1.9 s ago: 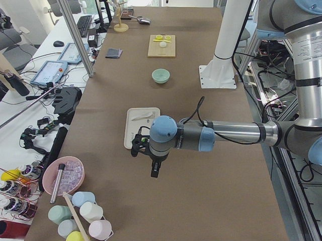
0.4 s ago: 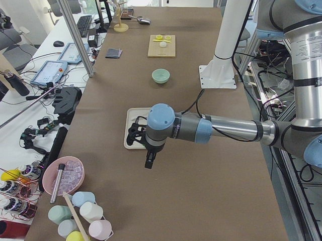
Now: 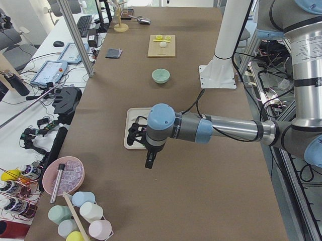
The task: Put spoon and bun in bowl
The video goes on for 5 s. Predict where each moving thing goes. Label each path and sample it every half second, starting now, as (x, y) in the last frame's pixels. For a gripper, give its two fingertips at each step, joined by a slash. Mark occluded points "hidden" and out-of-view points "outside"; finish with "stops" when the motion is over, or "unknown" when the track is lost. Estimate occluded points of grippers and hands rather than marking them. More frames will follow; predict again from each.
white spoon: (143, 116) (143, 116) (143, 116) (143, 116) (143, 116) (143, 116) (143, 116) (143, 111) (144, 100) (145, 88) (147, 83)
left gripper: (148, 168)/(149, 166) (150, 165)/(151, 162) (146, 149)/(146, 146) (141, 131)/(141, 128) (138, 117)/(137, 114) (139, 118)/(138, 116) (140, 119)/(139, 117) (141, 114)/(140, 112) (142, 103)/(141, 100) (143, 91)/(143, 89) (146, 85)/(145, 83)

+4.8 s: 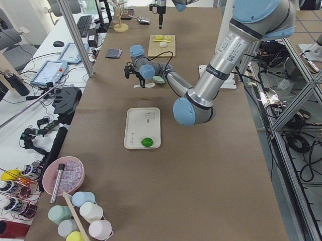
white spoon: (145, 85) (150, 81) (155, 77) (155, 77) (155, 77) (155, 77) hidden hidden hidden hidden hidden
white round bun: (163, 44) (163, 44) (163, 44) (162, 45) (162, 46) (161, 47) (163, 57) hidden hidden (164, 76) (164, 76)
left gripper: (143, 88)/(143, 86) (148, 82)/(148, 80) (153, 76)/(153, 74) (151, 77)/(151, 75) (148, 79)/(147, 77) (145, 82)/(144, 80) (141, 95)/(140, 93) (139, 100)/(138, 98) (136, 106)/(135, 104) (131, 114)/(130, 112) (132, 129)/(131, 127)
right gripper: (160, 29)/(160, 28) (162, 34)/(162, 32) (163, 39)/(163, 37) (163, 42)/(163, 40) (163, 45)/(163, 42) (162, 48)/(162, 45) (164, 59)/(164, 56) (164, 67)/(164, 64) (161, 58)/(161, 56) (156, 41)/(156, 39) outside

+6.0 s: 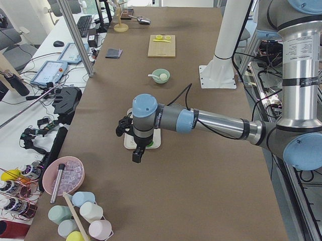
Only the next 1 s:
left gripper: (136, 163)/(137, 160) (138, 165)/(139, 163) (140, 168)/(141, 165)

